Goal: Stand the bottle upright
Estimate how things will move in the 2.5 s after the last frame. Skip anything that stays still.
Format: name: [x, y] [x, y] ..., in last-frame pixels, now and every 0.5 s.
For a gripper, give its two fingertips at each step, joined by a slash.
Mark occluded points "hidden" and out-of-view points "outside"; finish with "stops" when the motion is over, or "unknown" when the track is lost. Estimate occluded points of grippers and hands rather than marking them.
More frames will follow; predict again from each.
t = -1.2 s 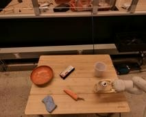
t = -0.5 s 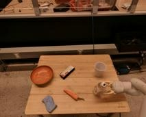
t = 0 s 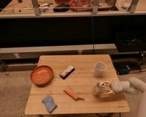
robot's right gripper: [99, 89]/[99, 88] [98, 90]/[97, 86] [99, 95]/[96, 82] [100, 97]/[96, 80] [101, 97]/[97, 80] [102, 97]/[98, 80]

